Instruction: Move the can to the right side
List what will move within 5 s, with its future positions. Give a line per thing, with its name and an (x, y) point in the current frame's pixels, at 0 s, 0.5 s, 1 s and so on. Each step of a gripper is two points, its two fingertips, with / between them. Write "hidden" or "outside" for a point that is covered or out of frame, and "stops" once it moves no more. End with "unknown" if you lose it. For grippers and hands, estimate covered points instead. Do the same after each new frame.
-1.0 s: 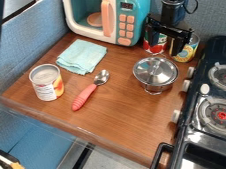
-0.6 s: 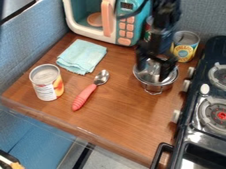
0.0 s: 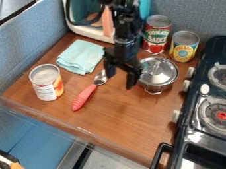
spoon with red handle: (90, 90) (90, 90) (90, 90) (90, 90) (91, 91) (93, 90) (91, 81) (76, 65) (26, 62) (19, 71) (41, 79)
peach can with white and orange label: (47, 82) (47, 82) (47, 82) (47, 82) (47, 82) (47, 82) (47, 82) (47, 82) (47, 82) (50, 82) (67, 84)
black robot gripper: (109, 78)/(130, 89) (95, 84)/(113, 95) (82, 88)/(101, 99) (79, 93)/(98, 103) (78, 96)/(95, 104) (81, 95)/(92, 101) (79, 86)/(90, 91) (62, 72)/(74, 76) (11, 70)/(24, 74) (5, 78)/(18, 84) (28, 85)/(40, 90)

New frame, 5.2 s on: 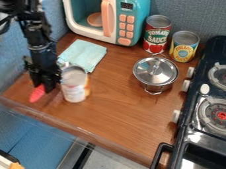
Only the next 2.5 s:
spoon with red handle: (50, 82) (81, 85) (99, 91) (101, 93) (97, 93) (93, 93)
peach can with white and orange label: (74, 84) (102, 96) (121, 105) (125, 107) (126, 108) (127, 108)
black robot gripper: (37, 87)/(48, 93) (67, 90)/(76, 98) (85, 96)/(94, 104) (87, 97)/(96, 106) (84, 98)/(94, 105) (82, 98)/(92, 104)

